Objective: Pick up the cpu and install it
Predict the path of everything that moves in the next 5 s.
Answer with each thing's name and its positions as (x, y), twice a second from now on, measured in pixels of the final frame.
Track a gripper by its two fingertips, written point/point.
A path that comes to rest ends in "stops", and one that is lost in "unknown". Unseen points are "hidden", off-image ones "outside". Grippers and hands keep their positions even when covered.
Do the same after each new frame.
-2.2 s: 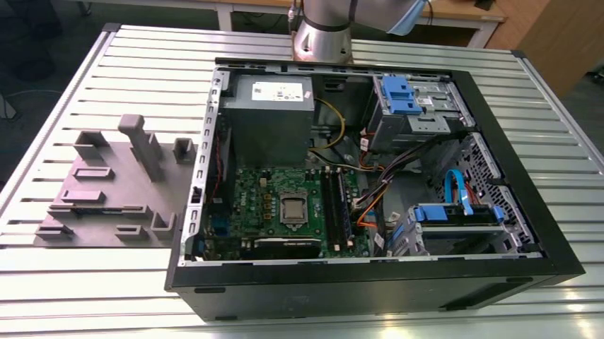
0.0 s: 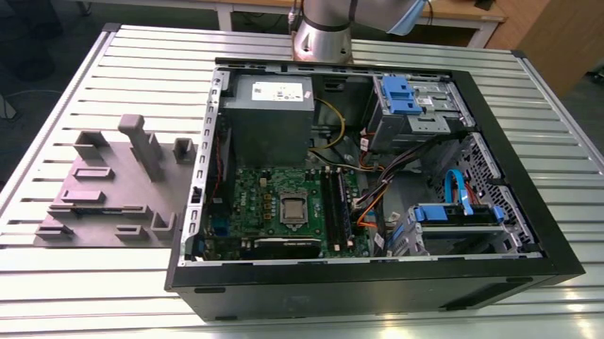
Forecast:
gripper: outside outside outside outside (334, 5)/(334, 5) (332, 15)/(332, 15) (331, 25)/(331, 25) (329, 34)/(329, 34) (328, 43)/(328, 43) (327, 51)/(327, 51) (326, 58)/(326, 58)

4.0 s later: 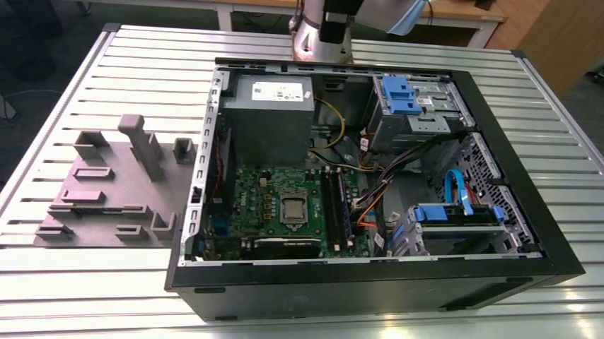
gripper: (328, 43)/(328, 43) (327, 51)/(327, 51) (326, 58)/(326, 58) (324, 65)/(324, 65) (323, 72)/(323, 72) (322, 78)/(322, 78) (321, 84)/(321, 84) (320, 90)/(320, 90) (320, 96)/(320, 96) (319, 102)/(319, 102) (318, 108)/(318, 108)

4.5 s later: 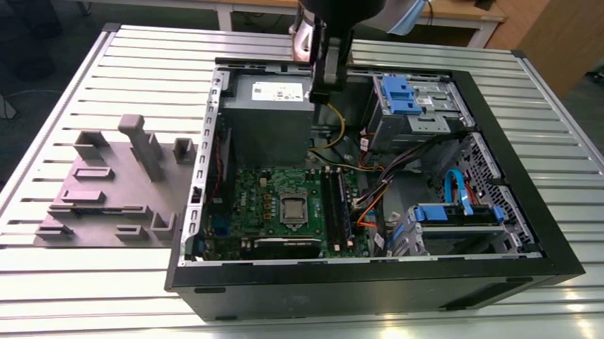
gripper: (319, 102)/(319, 102) (318, 108)/(318, 108) (318, 114)/(318, 114) (318, 119)/(318, 119) (318, 123)/(318, 124) (318, 130)/(318, 130) (318, 132)/(318, 132) (318, 132)/(318, 133) (316, 135)/(316, 135) (315, 139)/(315, 140) (314, 144)/(314, 144)

